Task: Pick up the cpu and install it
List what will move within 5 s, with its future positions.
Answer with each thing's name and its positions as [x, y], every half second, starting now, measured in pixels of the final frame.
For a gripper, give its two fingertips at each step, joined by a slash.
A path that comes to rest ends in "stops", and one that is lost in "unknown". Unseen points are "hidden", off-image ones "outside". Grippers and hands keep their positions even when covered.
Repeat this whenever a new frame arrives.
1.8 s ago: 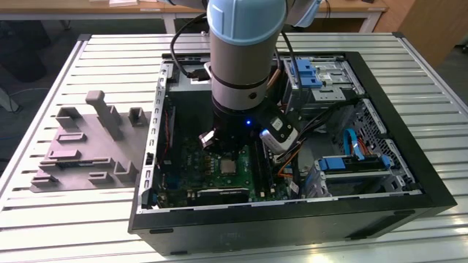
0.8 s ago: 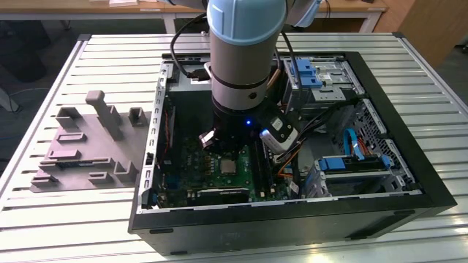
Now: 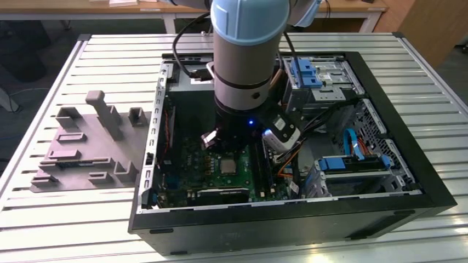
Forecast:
gripper: [238, 158]/[238, 158] [240, 158]/[240, 158] [240, 155]/[239, 155] [240, 155]/[240, 155] [243, 155]/[243, 155] [246, 155]/[246, 155] [248, 155]/[248, 155] [249, 152]/[249, 152] [249, 147]/[249, 147] stops

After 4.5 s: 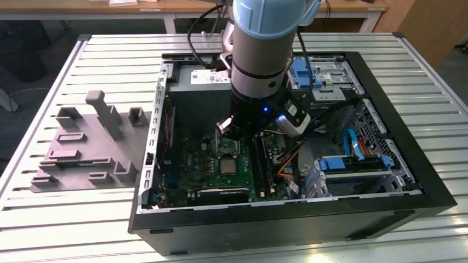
gripper: [248, 143]/[248, 143] [248, 144]/[247, 144] [248, 143]/[247, 143] [248, 139]/[248, 139] [249, 138]/[249, 138] [250, 138]/[250, 138] [250, 136]/[249, 136] [250, 136]/[250, 136] [249, 134]/[249, 134] stops

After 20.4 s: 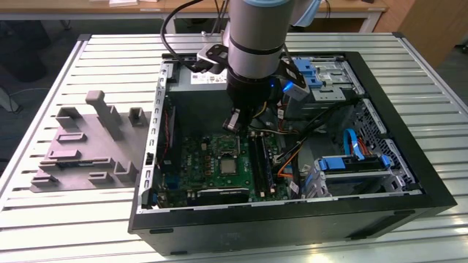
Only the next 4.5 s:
metal CPU socket retention bracket: [227, 145] [227, 145] [227, 146] [228, 157] [228, 166] stops
gripper: [243, 137]/[243, 137] [243, 138]/[243, 138] [243, 140]/[243, 140] [243, 141]/[243, 142] [243, 143]/[243, 143] [242, 145]/[242, 145] [240, 146]/[240, 146] stops

